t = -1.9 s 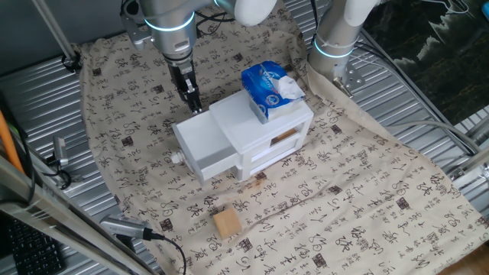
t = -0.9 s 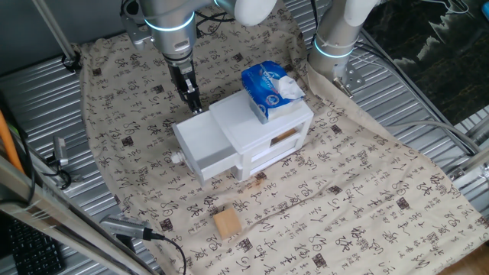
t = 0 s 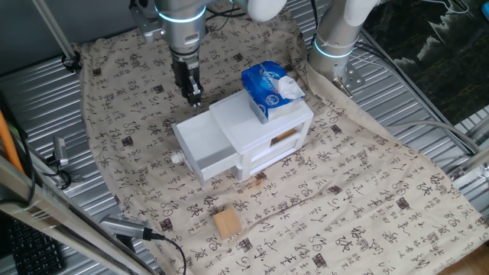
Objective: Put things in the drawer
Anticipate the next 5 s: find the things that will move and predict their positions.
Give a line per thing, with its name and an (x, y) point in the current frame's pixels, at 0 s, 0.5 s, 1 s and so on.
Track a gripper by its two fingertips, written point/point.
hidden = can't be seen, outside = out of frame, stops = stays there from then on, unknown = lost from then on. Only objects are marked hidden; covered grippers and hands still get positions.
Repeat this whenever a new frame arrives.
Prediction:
gripper: (193, 108)/(185, 95) (189, 102)/(189, 102) (188, 103)/(188, 103) (188, 102)/(188, 102) (189, 100)/(189, 100) (191, 102)/(191, 102) (188, 104)/(188, 104) (181, 110)/(181, 110) stops

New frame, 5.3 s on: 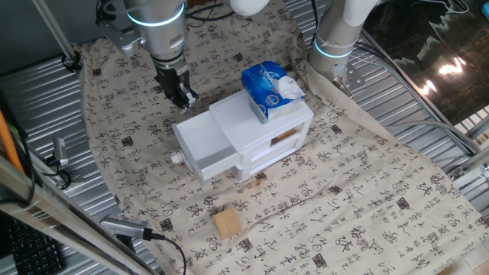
gripper: (182, 110)/(182, 110) (187, 115)/(187, 115) (200, 128)/(200, 128) (210, 152)/(210, 152) (220, 169)/(220, 169) (227, 182)/(227, 182) (230, 196)/(230, 196) (232, 204)/(232, 204) stops

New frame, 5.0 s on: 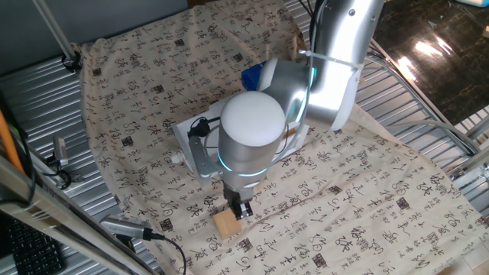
gripper: (233, 206)/(233, 206) (233, 206)/(233, 206) (233, 207)/(233, 207) (233, 211)/(233, 211) (230, 219)/(230, 219) (228, 221)/(228, 221) (227, 222)/(227, 222) (226, 222)/(226, 222) (227, 222)/(225, 220) (230, 229)/(222, 214) (234, 237)/(218, 207)

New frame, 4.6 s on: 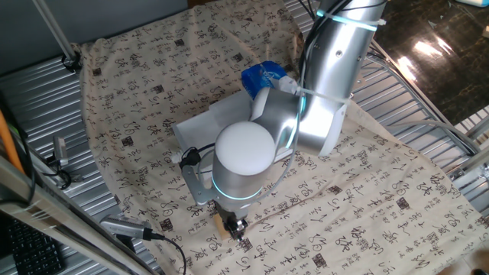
wooden block: (227, 223) (227, 223) (227, 223) (227, 223) (227, 225) (227, 220) (227, 215) (227, 208) (226, 196) (225, 184) (224, 174)
gripper: (232, 232)/(221, 211) (234, 238)/(218, 206) (234, 238)/(217, 207) (231, 236)/(219, 211) (229, 234)/(220, 215) (228, 232)/(219, 213) (230, 227)/(220, 208) (230, 214)/(220, 194) (228, 201)/(217, 181) (231, 188)/(219, 168) (228, 181)/(216, 163)

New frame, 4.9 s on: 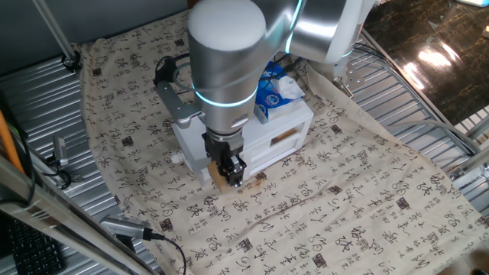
wooden block: (224, 174) (224, 174) (224, 174) (224, 175) (222, 170) (219, 161) (215, 153) (210, 142) (208, 138) (206, 137) (204, 137)
gripper: (229, 181)/(216, 162) (229, 182)/(216, 163) (230, 181)/(217, 163) (230, 183)/(217, 164) (230, 181)/(218, 162) (225, 178)/(216, 158) (217, 161)/(207, 142) (211, 147)/(200, 129) (211, 146)/(200, 128) (209, 145)/(198, 128) (206, 144)/(196, 127)

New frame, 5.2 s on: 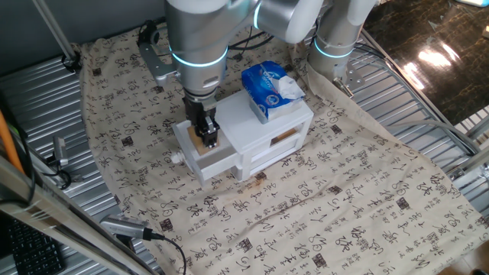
wooden block: (203, 137) (202, 139) (206, 138) (207, 139) (209, 140) (211, 140) (213, 140) (213, 140) (213, 141) (213, 144) (211, 146)
gripper: (206, 144)/(196, 128) (205, 147)/(195, 130) (207, 146)/(197, 130) (209, 146)/(199, 130) (211, 146)/(201, 130) (214, 148)/(204, 132) stops

